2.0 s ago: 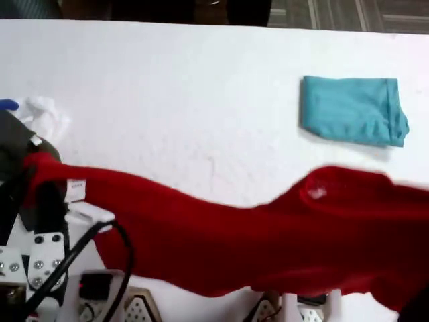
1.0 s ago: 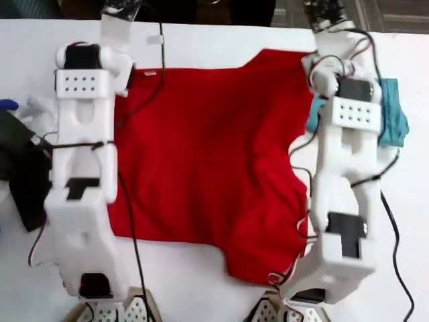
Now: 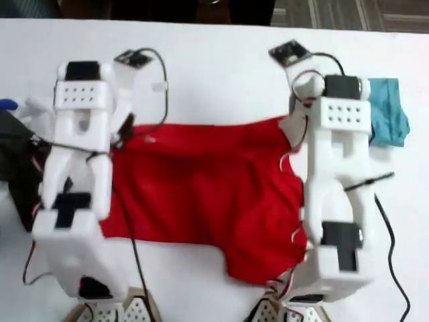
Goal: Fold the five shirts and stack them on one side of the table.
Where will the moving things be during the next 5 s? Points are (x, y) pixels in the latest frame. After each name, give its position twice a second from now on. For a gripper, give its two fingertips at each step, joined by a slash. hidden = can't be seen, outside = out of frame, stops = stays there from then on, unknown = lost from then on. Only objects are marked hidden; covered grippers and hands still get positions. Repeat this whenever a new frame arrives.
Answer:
red T-shirt: (211, 191) (213, 202) (213, 204) (213, 204) (213, 204) (213, 200) (214, 184) (214, 182) stops
left gripper: (115, 144)/(121, 146) (106, 198)/(113, 200) (107, 211)/(119, 218) (111, 215)/(129, 227) (96, 172)/(111, 169) (112, 164)/(126, 165) (113, 145)/(119, 146) (110, 139)/(116, 140) (114, 166)/(120, 167) (119, 193)/(125, 195) (119, 193)/(125, 195)
right gripper: (294, 134)/(300, 131) (291, 202)/(297, 200) (290, 220)/(300, 217) (289, 226)/(305, 221) (285, 191)/(303, 183) (274, 176)/(291, 167) (280, 158)/(286, 155) (287, 158)/(294, 154) (272, 182)/(281, 177) (258, 206)/(267, 199) (260, 212)/(271, 205)

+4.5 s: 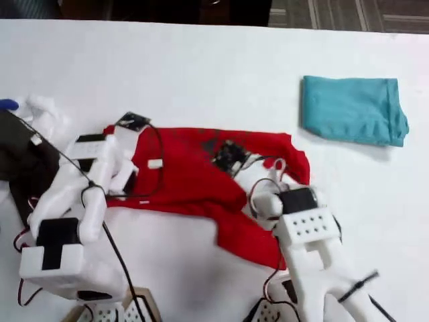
right gripper: (258, 206)/(267, 199) (260, 212)/(271, 205) (263, 219)/(274, 211) (265, 225)/(278, 217) (258, 223)/(270, 214) (251, 220)/(262, 211) (248, 221)/(257, 212) (244, 222)/(254, 214) (242, 224)/(251, 217) (245, 228)/(252, 221) (231, 245)/(236, 238)

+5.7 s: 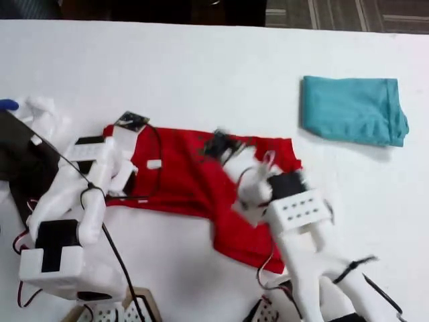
left gripper: (119, 193)/(125, 195) (110, 192)/(116, 194) (104, 192)/(110, 194) (102, 195)/(109, 197) (103, 198)/(110, 200) (109, 189)/(115, 191) stops
right gripper: (253, 201)/(259, 195) (271, 173)/(277, 168) (285, 148)/(292, 145) (284, 158)/(292, 153) (274, 221)/(285, 211) (286, 228)/(297, 218) (278, 229)/(287, 217) (258, 236)/(265, 223) (255, 246)/(261, 236) (255, 237)/(259, 229) (257, 210)/(262, 205)

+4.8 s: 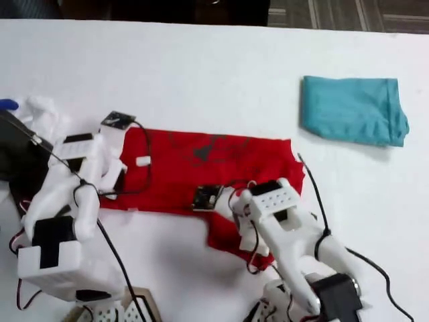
red T-shirt: (208, 182) (201, 170) stops
right gripper: (255, 231)/(259, 225) (261, 178)/(267, 174) (276, 156)/(282, 152) (294, 142)/(300, 139) (290, 134)/(299, 129) (259, 140)/(267, 136) (283, 141)/(291, 138) (263, 162)/(270, 158) (254, 159)/(261, 156) (253, 142)/(261, 140) (241, 155)/(249, 152)

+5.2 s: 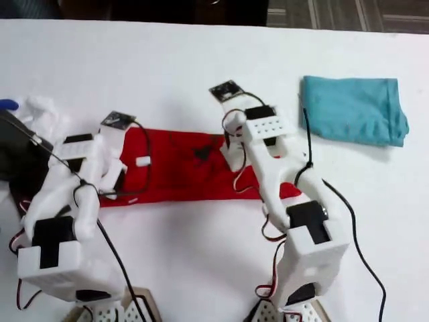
red T-shirt: (199, 168) (199, 168) (199, 168) (199, 168) (199, 168) (199, 169) (198, 170) (197, 170) (193, 170) (185, 171) (177, 171)
left gripper: (109, 190)/(115, 192) (109, 190)/(115, 192) (109, 190)/(115, 192) (109, 190)/(115, 192) (109, 190)/(115, 192) (109, 190)/(115, 192) (94, 182)/(106, 182) (82, 173)/(107, 171) (89, 169)/(120, 168) (95, 163)/(116, 163) (100, 158)/(112, 159)
right gripper: (237, 160)/(244, 157) (239, 150)/(247, 147) (238, 155)/(245, 152) (228, 157)/(236, 153) (244, 150)/(251, 147) (260, 178)/(267, 174) (275, 188)/(283, 184) (299, 197)/(307, 194) (323, 219)/(330, 217) (326, 232)/(334, 232) (330, 246)/(337, 247)

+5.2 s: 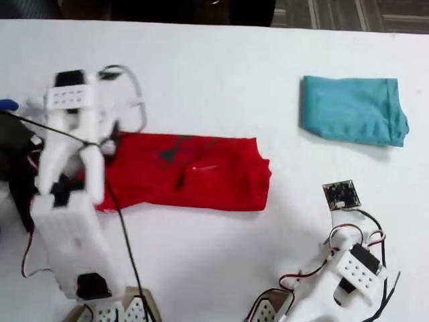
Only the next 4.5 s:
red T-shirt: (174, 171) (198, 170) (220, 172) (222, 177) (222, 177) (221, 177) (218, 174) stops
left gripper: (103, 156)/(110, 157) (179, 157)/(186, 160) (245, 166)/(251, 170) (217, 137)/(237, 142) (212, 167)/(220, 171) (197, 155)/(204, 158) (181, 145)/(188, 148) (173, 134)/(181, 136) (138, 153)/(146, 156) (106, 183)/(115, 185)
right gripper: (331, 252)/(339, 253) (331, 252)/(339, 253) (332, 252)/(339, 253) (332, 252)/(339, 253) (332, 252)/(339, 253) (332, 252)/(339, 253) (332, 248)/(339, 250) (332, 233)/(339, 234) (299, 180)/(307, 179) (279, 146)/(287, 144)

